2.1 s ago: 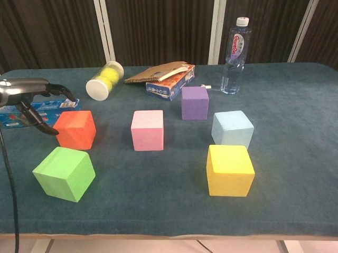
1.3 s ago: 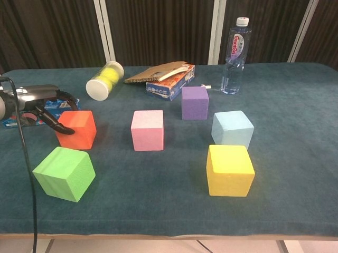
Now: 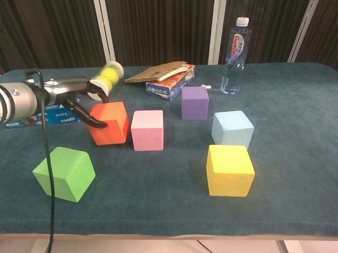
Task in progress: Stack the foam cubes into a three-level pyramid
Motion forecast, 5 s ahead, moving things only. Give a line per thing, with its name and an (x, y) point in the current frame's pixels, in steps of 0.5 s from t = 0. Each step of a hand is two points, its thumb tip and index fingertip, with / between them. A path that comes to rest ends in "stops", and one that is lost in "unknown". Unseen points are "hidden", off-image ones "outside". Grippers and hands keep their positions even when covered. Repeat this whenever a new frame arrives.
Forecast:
orange foam cube: (108, 123) (113, 128) (115, 130) (118, 130) (118, 129) (117, 127) (118, 129) (119, 130) stops
left robot hand: (107, 125)/(107, 104) (112, 130)/(114, 109) (115, 133)/(117, 112) (119, 134)/(121, 112) (119, 132)/(121, 110) (119, 131)/(120, 109) (120, 132)/(120, 111) (123, 131)/(120, 112) (123, 134)/(121, 113) (121, 138)/(124, 113) (121, 139)/(125, 113)

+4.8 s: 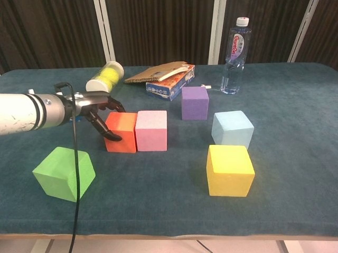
left robot hand: (121, 139)/(125, 113) (120, 140)/(126, 113) (100, 135)/(113, 104) (33, 114)/(55, 69) outside outside outside outside outside outside outside
right robot hand: outside outside outside outside (258, 104)/(242, 66) (181, 120)/(171, 87) (160, 131)/(152, 99) (155, 135)/(150, 111) (156, 133)/(153, 109) (158, 135)/(156, 111) (156, 136)/(154, 112)

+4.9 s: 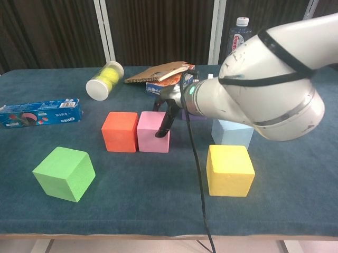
pink foam cube: (154, 132) (152, 132) (151, 131) (150, 131) (148, 132) stops
right robot hand: (156, 136)/(154, 112) (153, 137)/(151, 112) (152, 135)/(151, 111) (151, 134)/(150, 111) (149, 136)/(148, 112) (146, 139)/(146, 112) (148, 138)/(146, 106) (188, 111)/(179, 77) (242, 128)/(224, 94) (241, 135)/(229, 107) (233, 133)/(227, 107)

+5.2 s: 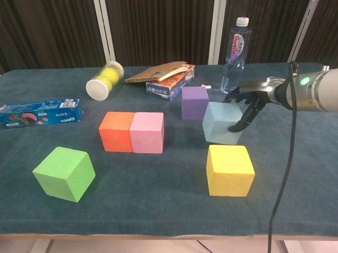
light blue foam cube: (224, 123) (200, 125) (194, 129) (189, 130) (185, 133) (181, 132) (179, 132) (176, 133) stops
right robot hand: (229, 130)/(224, 103) (202, 131)/(202, 106) (196, 136)/(197, 110) (191, 136)/(193, 110) (186, 138)/(188, 113) (182, 138)/(185, 113) (180, 137)/(184, 112) (177, 139)/(181, 113) (177, 139)/(178, 111) (187, 126)/(185, 100) (224, 130)/(210, 96)

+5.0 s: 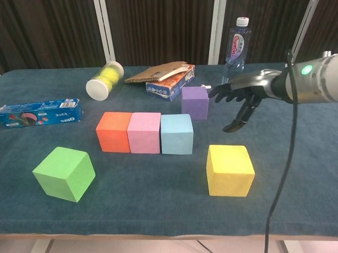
right robot hand: (223, 130)/(209, 96) (234, 120)/(217, 86) (210, 131)/(196, 97) (189, 137)/(180, 107) (184, 139)/(179, 112) (182, 137)/(179, 111) (184, 137)/(178, 108) (202, 135)/(189, 101) (240, 139)/(218, 99) (257, 171)/(231, 128) (246, 175)/(231, 139)

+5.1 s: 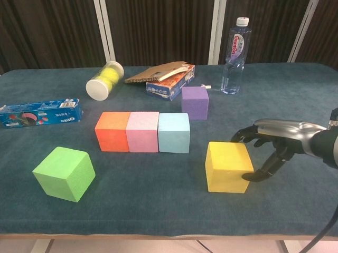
yellow foam cube: (229, 167) (223, 124) (188, 90) (146, 97) (132, 101) (128, 105) stops
right robot hand: (243, 177)/(231, 142) (238, 133)/(229, 99) (200, 98)/(198, 68) (155, 102)/(157, 76) (139, 106)/(144, 81) (135, 110)/(140, 85) (135, 110)/(140, 85) (135, 112)/(140, 85) (137, 114)/(141, 85) (146, 111)/(145, 79) (154, 107)/(148, 70)

